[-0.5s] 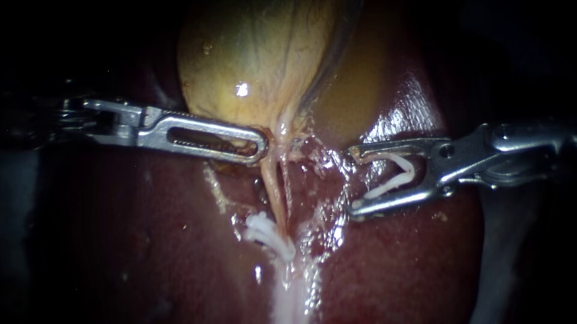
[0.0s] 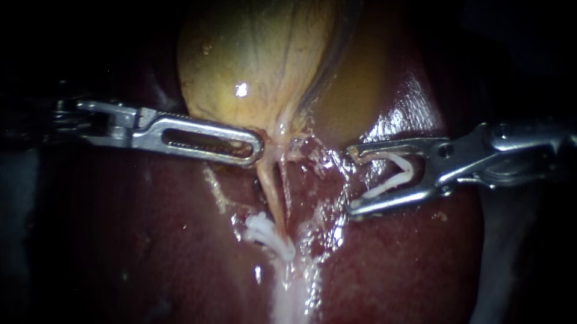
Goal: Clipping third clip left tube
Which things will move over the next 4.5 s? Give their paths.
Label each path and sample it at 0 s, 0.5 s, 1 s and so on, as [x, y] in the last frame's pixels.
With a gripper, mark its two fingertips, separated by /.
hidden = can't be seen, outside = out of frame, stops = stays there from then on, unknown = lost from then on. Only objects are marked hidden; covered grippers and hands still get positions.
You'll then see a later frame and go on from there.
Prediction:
white surgical clip: [389, 174] [365, 179] [340, 185] [316, 191] [281, 193] [250, 194] [237, 191] [235, 185] [234, 180] [233, 177]
left gripper: [262, 147]/[261, 151] [253, 141]/[251, 146] [244, 135]/[242, 141] [235, 130]/[233, 136] [238, 130]/[236, 137] stops
right gripper: [349, 151]/[347, 212] [326, 157]/[322, 217] [303, 162]/[297, 222] [279, 167]/[272, 227] [252, 170]/[242, 230] [222, 174]/[211, 224] [210, 175]/[198, 215] [206, 173]/[198, 204] [203, 170]/[198, 194] [201, 168]/[197, 187]

